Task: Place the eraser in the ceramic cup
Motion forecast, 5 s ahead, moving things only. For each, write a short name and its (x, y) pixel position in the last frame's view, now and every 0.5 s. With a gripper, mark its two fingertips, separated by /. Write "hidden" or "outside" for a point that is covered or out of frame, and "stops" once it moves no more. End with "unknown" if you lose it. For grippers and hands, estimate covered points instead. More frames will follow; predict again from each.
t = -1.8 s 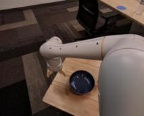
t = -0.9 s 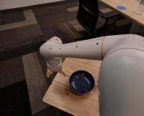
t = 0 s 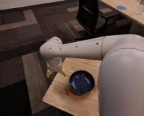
robot's right gripper: (50, 76)/(64, 75) (50, 76)/(64, 75) (50, 76)/(64, 75) (50, 76)/(64, 75) (50, 76)/(64, 75) (52, 75)/(66, 74) (68, 69)/(82, 70) (73, 68)/(88, 69) (74, 68)/(88, 69) (86, 70)/(101, 72) (96, 71)/(111, 73)

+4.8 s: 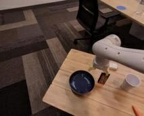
dark brown wrapped bar: (104, 78) (104, 78) (104, 78) (104, 78) (104, 78) (106, 76) (109, 72) (112, 69) (125, 68) (132, 74) (132, 76)
robot's right gripper: (92, 70)/(107, 72) (98, 72)/(113, 73) (98, 73)/(114, 73) (99, 74)/(114, 75) (98, 74)/(112, 75) (98, 74)/(112, 76) (106, 74)/(107, 74) (116, 64)/(117, 64) (136, 62)/(137, 63) (139, 71)/(141, 72) (132, 72)/(136, 73)

